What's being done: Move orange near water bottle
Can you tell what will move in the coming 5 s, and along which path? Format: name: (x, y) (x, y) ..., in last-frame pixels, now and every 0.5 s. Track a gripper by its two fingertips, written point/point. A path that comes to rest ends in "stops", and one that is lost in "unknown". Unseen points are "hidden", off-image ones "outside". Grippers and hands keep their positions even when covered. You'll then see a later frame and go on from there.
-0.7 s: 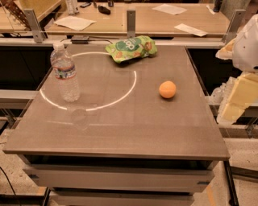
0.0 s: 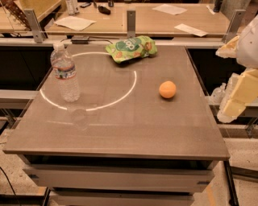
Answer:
robot gripper: (223, 120)/(217, 53) (210, 122)/(209, 63) (197, 124)/(201, 73) (188, 125)/(195, 80) (186, 120)/(191, 73) (182, 113)/(184, 66) (177, 110)/(176, 66) (171, 109)/(169, 67) (169, 109)/(167, 69) (169, 108)/(167, 73) (168, 103)/(166, 80)

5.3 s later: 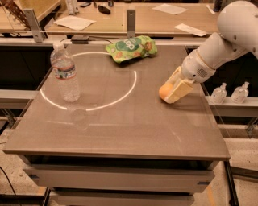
orange: (167, 92) (164, 91) (155, 88) (139, 94) (129, 95) (119, 92) (106, 85) (89, 82) (77, 84) (76, 90) (77, 93)
robot gripper: (168, 101)/(166, 85) (164, 100)/(162, 84) (156, 99)/(153, 82) (139, 104)/(139, 87) (127, 104)/(129, 88) (117, 101)/(120, 86) (103, 94)/(107, 79) (87, 91)/(91, 77) (75, 93)/(80, 78) (75, 98)/(80, 83) (75, 101)/(80, 86)

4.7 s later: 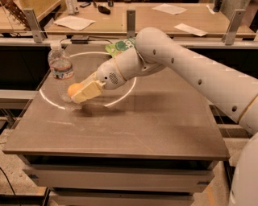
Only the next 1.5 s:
orange: (76, 92) (77, 93) (79, 95) (79, 96)

